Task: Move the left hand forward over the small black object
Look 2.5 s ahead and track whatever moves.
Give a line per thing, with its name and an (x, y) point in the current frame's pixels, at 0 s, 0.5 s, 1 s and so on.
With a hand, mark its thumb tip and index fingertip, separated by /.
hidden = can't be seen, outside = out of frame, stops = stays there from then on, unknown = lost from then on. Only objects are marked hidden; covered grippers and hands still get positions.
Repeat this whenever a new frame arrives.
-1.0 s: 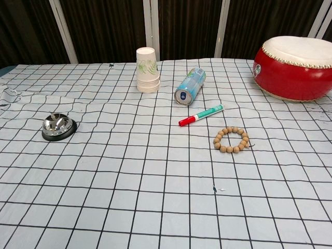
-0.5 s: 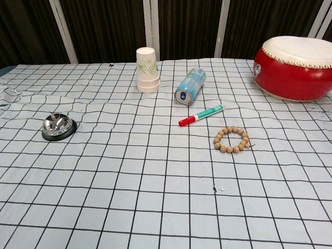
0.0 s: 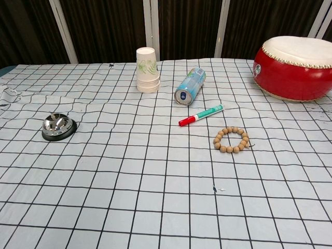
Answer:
left robot hand: outside (6, 109)/(37, 88) (54, 112)/(77, 94) (70, 120)/(92, 102) (73, 123)/(94, 108) (69, 104)/(91, 86)

